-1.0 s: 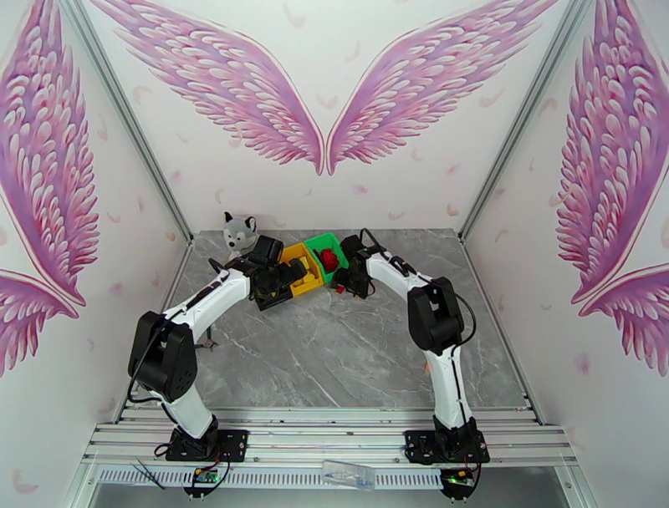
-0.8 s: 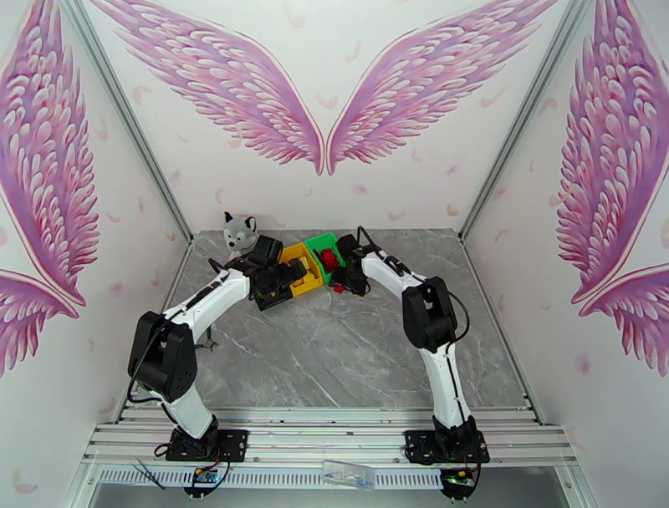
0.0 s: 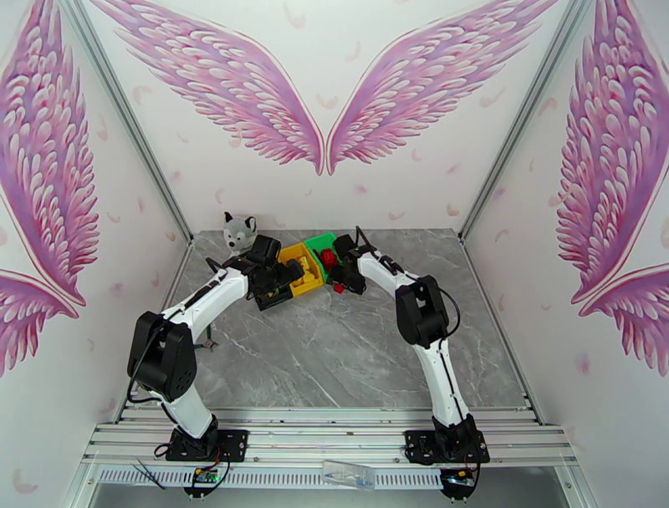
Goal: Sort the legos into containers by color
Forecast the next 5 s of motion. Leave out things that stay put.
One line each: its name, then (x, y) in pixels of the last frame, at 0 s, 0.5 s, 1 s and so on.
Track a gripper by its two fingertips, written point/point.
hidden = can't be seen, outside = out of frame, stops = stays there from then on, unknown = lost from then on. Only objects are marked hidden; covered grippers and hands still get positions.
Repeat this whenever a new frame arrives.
red lego brick: (339, 287) (344, 287) (353, 287) (357, 286) (359, 283) (349, 269) (324, 250) (319, 249) stops
left gripper: (291, 268)/(299, 279) (291, 268)/(299, 279) (291, 268)/(299, 279) (290, 265)/(300, 279) (289, 258)/(302, 277) (293, 244)/(304, 266) (271, 240)/(287, 260) (227, 255)/(257, 260) (185, 280)/(228, 270) (179, 307)/(224, 291) (186, 303)/(229, 291)
right gripper: (330, 282)/(349, 291) (336, 283)/(352, 291) (346, 285)/(359, 291) (351, 284)/(363, 289) (352, 282)/(365, 285) (344, 266)/(356, 271) (326, 247)/(343, 257) (340, 250)/(370, 263) (369, 262)/(406, 268) (384, 279)/(420, 283) (383, 283)/(420, 285)

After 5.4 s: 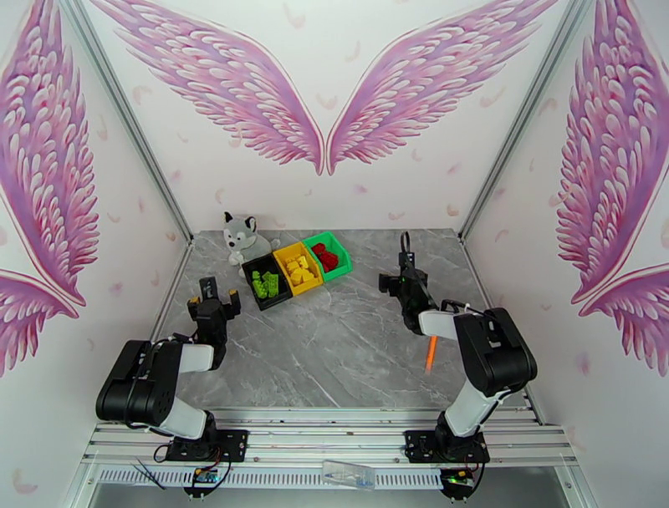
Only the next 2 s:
right gripper: (383, 286)/(419, 286) (382, 283)/(420, 283) (389, 278)/(430, 278) (396, 287)/(439, 288) (396, 295)/(438, 296)

